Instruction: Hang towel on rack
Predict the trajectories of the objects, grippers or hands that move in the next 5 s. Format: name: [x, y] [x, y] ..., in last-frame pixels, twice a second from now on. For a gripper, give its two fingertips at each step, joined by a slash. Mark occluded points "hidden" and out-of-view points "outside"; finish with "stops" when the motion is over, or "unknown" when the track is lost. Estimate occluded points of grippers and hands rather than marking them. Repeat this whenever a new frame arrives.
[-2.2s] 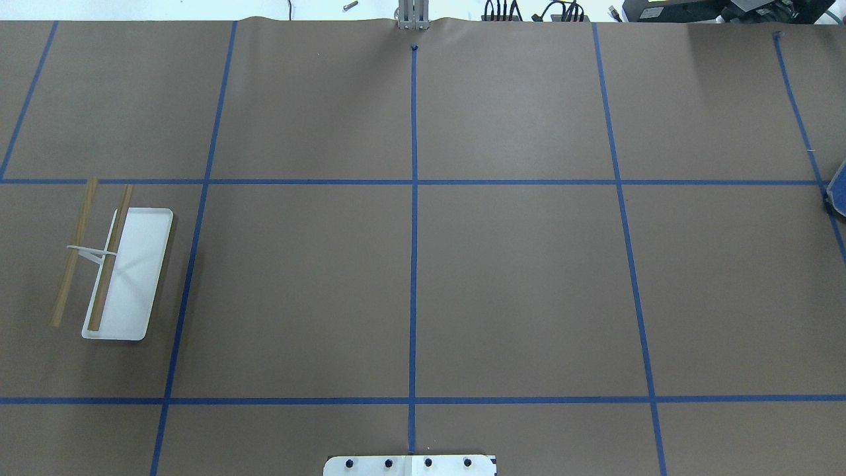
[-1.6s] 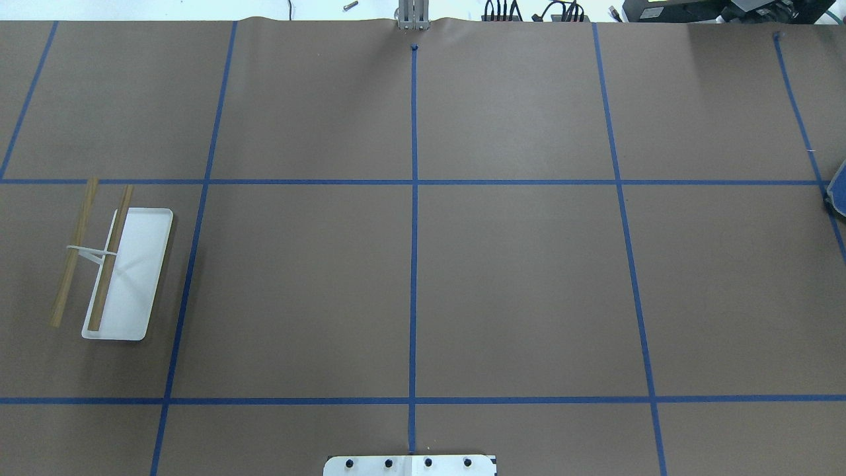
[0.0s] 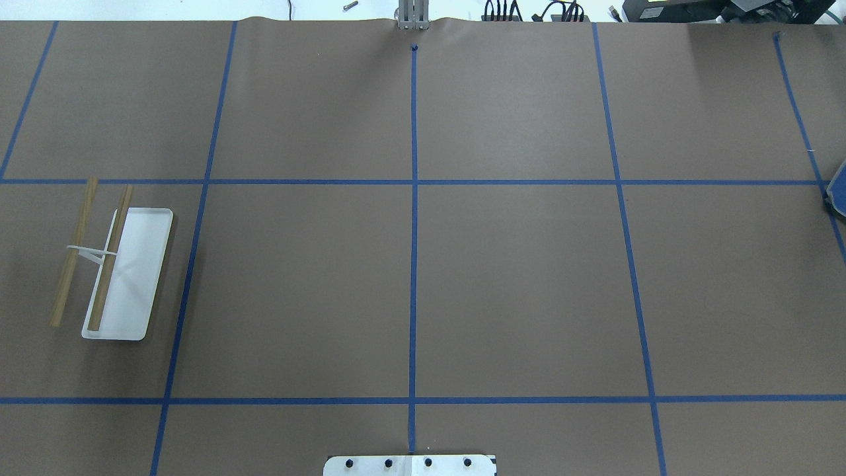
blue towel: [838, 190] [838, 192] [839, 182] [834, 135] [799, 98] [686, 122] [604, 168] [534, 212] [493, 227] [471, 235] [466, 238]
robot's left gripper: outside outside outside outside outside [23, 74]/[72, 67] [156, 81]/[203, 64] [260, 107]/[309, 84] [336, 148]/[386, 120] [398, 158]/[452, 126] [426, 154]/[482, 121]
robot's right gripper: outside outside outside outside [810, 62]/[812, 62] [698, 88]/[699, 87] [602, 154]/[603, 153] [535, 190]/[536, 189] [483, 204]/[484, 203] [462, 210]/[463, 209] [457, 217]/[458, 216]

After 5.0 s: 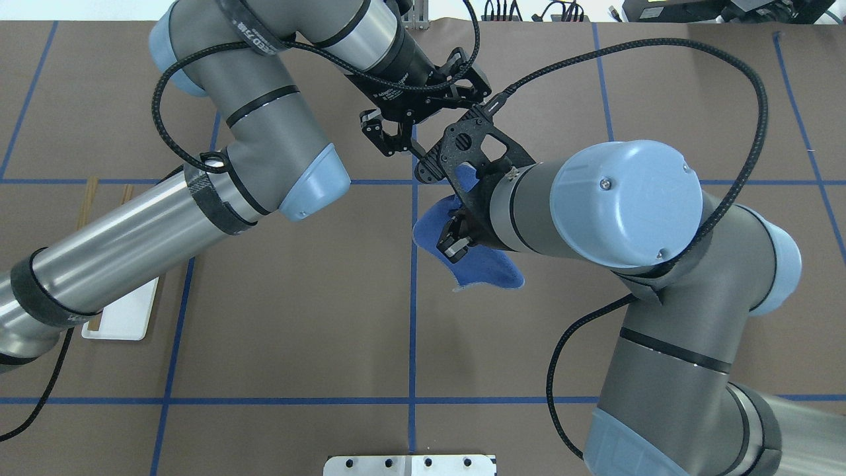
blue towel: [465, 238] [464, 238] [465, 238] [465, 238] [466, 238] [465, 238] [464, 238] [467, 238] [477, 240] [475, 224] [417, 179]
robot's left gripper: [427, 155]/[483, 123] [439, 162]/[490, 133] [463, 159]/[475, 153] [468, 157]/[469, 157] [457, 158]/[480, 144] [441, 168]/[497, 135] [449, 181]/[505, 149] [461, 185]/[502, 162] [482, 176]/[485, 175] [481, 170]/[482, 169] [462, 146]/[463, 145]
robot's right gripper: [457, 217]/[458, 216] [456, 217]/[457, 216] [457, 216]/[458, 215] [457, 216]/[459, 215] [459, 217]/[460, 216] [457, 216]/[458, 215] [456, 216]/[457, 215] [456, 216]/[457, 215] [467, 218]/[468, 217] [477, 235]/[488, 225] [491, 255]/[536, 217]

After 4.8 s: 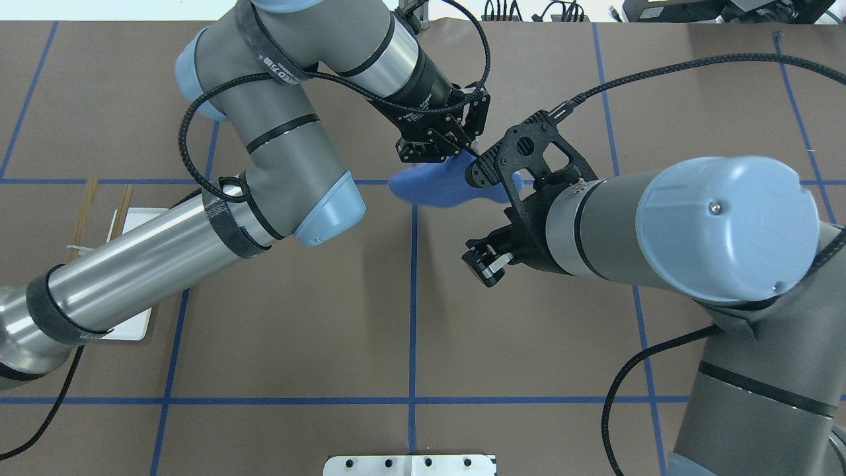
blue towel: [452, 181] [375, 175] [294, 181] [225, 189] [171, 208] [127, 242] [105, 249] [93, 252] [96, 251] stops
robot's left gripper: [475, 159]/[477, 158] [416, 141]/[418, 140] [291, 140]/[292, 138] [209, 144]/[210, 143] [142, 168]/[143, 167] [87, 217]/[88, 216] [42, 243]/[43, 242] [22, 244]/[24, 243] [12, 245]/[29, 229] outside/[8, 210] outside
robot's right gripper: [477, 246]/[506, 221] [542, 249]/[595, 202] [644, 218]/[703, 185] [735, 189]/[795, 176] [783, 175]/[844, 170] [798, 165]/outside [807, 168]/outside [812, 168]/outside [817, 166]/outside [826, 162]/outside outside

